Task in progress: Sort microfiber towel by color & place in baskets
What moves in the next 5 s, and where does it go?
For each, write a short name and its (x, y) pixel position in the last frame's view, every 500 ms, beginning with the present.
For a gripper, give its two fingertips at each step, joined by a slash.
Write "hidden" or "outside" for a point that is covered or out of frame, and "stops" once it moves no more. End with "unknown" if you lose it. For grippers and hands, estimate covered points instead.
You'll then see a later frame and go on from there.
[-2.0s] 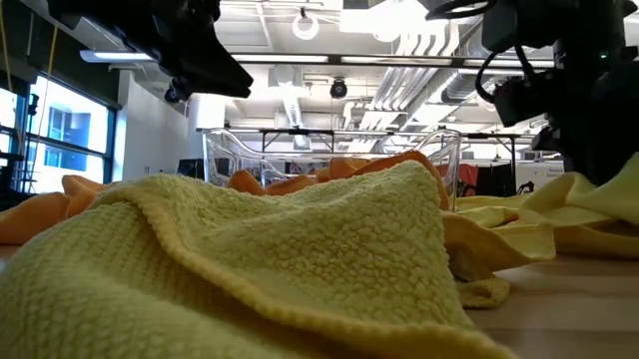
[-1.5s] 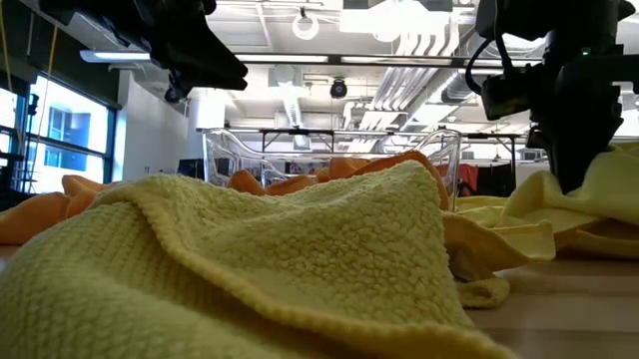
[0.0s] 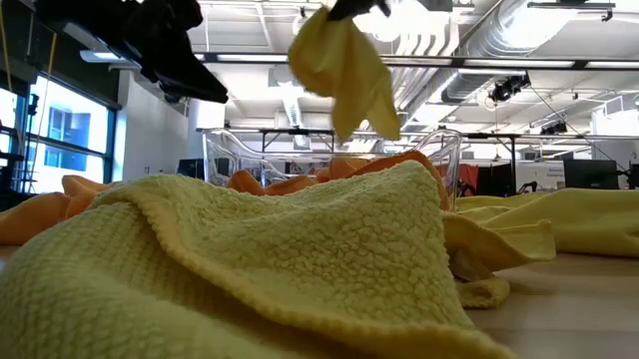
yellow microfiber towel: (345, 71) (303, 127) (310, 168) (309, 176) stops
robot's left gripper: (228, 100)/(227, 95) (214, 117)/(213, 113) (215, 117)/(213, 113) (214, 118)/(213, 114) (213, 119)/(212, 115) (213, 119)/(211, 115) stops
robot's right gripper: (327, 23)/(327, 23) (303, 107)/(303, 107) (288, 178)/(288, 178) (286, 172)/(292, 175) (305, 173)/(314, 176) (296, 213)/(305, 215) (306, 149)/(315, 154) (367, 121)/(375, 127) (458, 136)/(469, 139) (506, 184)/(520, 183) (527, 198)/(542, 195)

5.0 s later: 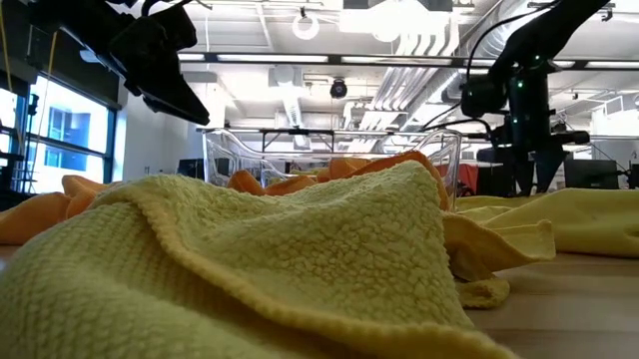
yellow microfiber towel: (499, 209) (497, 211) (498, 206) (486, 176) (408, 125) (336, 96) (353, 117) (335, 126) (358, 140) (366, 157) (359, 173)
robot's right gripper: (527, 198)/(542, 195) (537, 229)/(551, 227) (540, 207)/(540, 207) (477, 126)/(477, 126) (396, 37)/(396, 37) (334, 18)/(334, 18) (375, 41)/(375, 41) (327, 54)/(327, 54) (404, 105)/(404, 105) (346, 111)/(346, 111) (354, 187)/(354, 187)

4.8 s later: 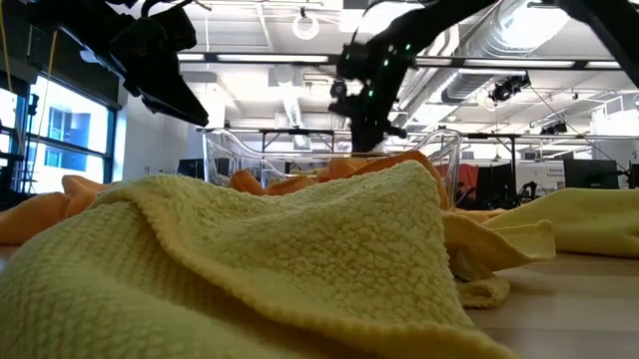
robot's left gripper: (209, 124)/(208, 119) (209, 124)/(208, 119) (209, 124)/(208, 119) (209, 124)/(208, 119) (209, 124)/(208, 119) (209, 124)/(208, 119) (210, 126)/(211, 122) (219, 127)/(222, 120) (201, 133)/(208, 127) (91, 192)/(113, 195) (93, 242)/(110, 247)
robot's right gripper: (352, 164)/(352, 164) (353, 198)/(353, 198) (346, 166)/(353, 168) (373, 179)/(379, 176) (368, 201)/(372, 197) (366, 157)/(371, 156) (438, 123)/(442, 126) (450, 114)/(450, 122) (459, 131)/(459, 139) stops

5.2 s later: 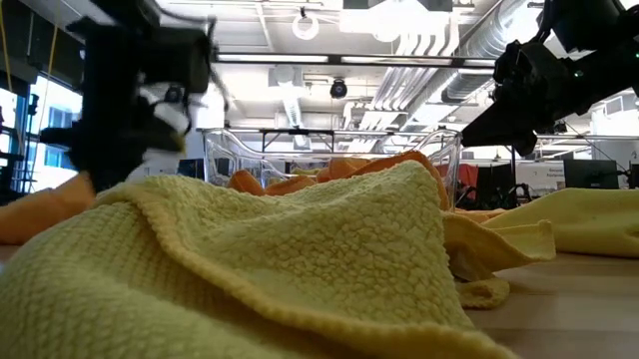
orange microfiber towel: (64, 210) (162, 115) (240, 109) (273, 153) (269, 172) (268, 173) stops
robot's left gripper: (103, 217)/(105, 217) (170, 89)/(170, 89) (256, 95)/(256, 95) (293, 157)/(293, 157) (276, 202)/(276, 202) (279, 212)/(281, 213) (286, 166)/(292, 165) (250, 177)/(251, 177) (263, 209)/(264, 211) (283, 163)/(286, 163) (275, 97)/(276, 93)
robot's right gripper: (461, 136)/(461, 143) (464, 141)/(463, 147) (464, 141)/(464, 147) (464, 142)/(464, 149) (465, 144)/(465, 150) stops

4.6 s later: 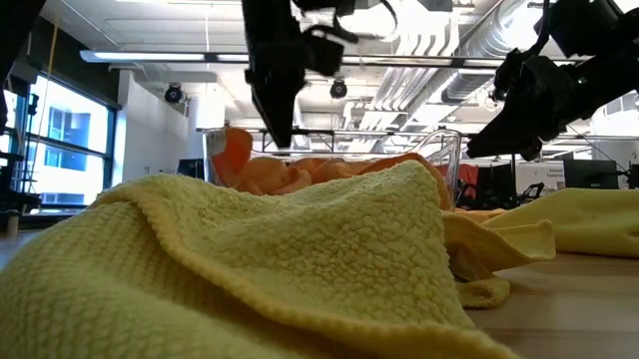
yellow microfiber towel: (579, 221) (579, 221) (579, 221) (579, 223) (568, 214) (511, 146) (454, 79) hidden hidden hidden hidden
robot's left gripper: (284, 150)/(286, 151) (263, 101)/(263, 96) (221, 92)/(216, 82) (213, 87)/(207, 78) (213, 84)/(206, 75) (216, 81)/(210, 72) (216, 80)/(211, 71) (216, 82)/(210, 73) (213, 91)/(207, 83) stops
robot's right gripper: (468, 149)/(467, 155) (465, 145)/(465, 151) (463, 110)/(463, 124) (605, 186)/(608, 190) outside (598, 224)/(599, 223) (463, 80)/(463, 80) (357, 103)/(357, 103) (346, 188)/(346, 188) (346, 211)/(350, 210) (334, 150)/(342, 151)

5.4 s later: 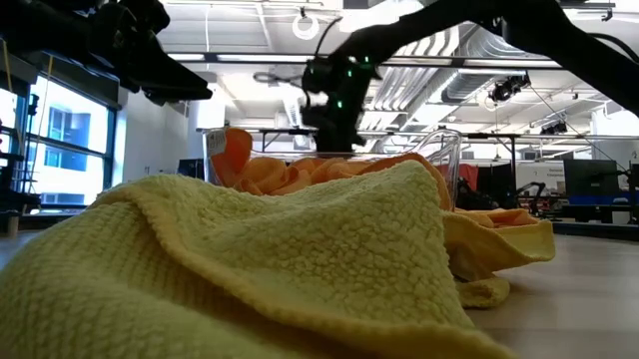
yellow microfiber towel: hidden hidden hidden hidden hidden hidden hidden hidden hidden (270, 143) (295, 152)
robot's left gripper: (213, 94)/(208, 87) (212, 95)/(207, 88) (212, 97)/(207, 90) (211, 98)/(207, 91) (212, 99)/(209, 93) (216, 117)/(225, 114) (206, 186)/(220, 184) (179, 234)/(192, 236) (219, 181)/(219, 181) (296, 84)/(297, 84) (315, 108)/(315, 108)
robot's right gripper: (317, 174)/(326, 176) (332, 202)/(340, 202) (334, 146)/(344, 149) (405, 118)/(416, 120) (483, 158)/(497, 161) (481, 179)/(494, 186) (482, 182)/(495, 186) (483, 179)/(495, 182) stops

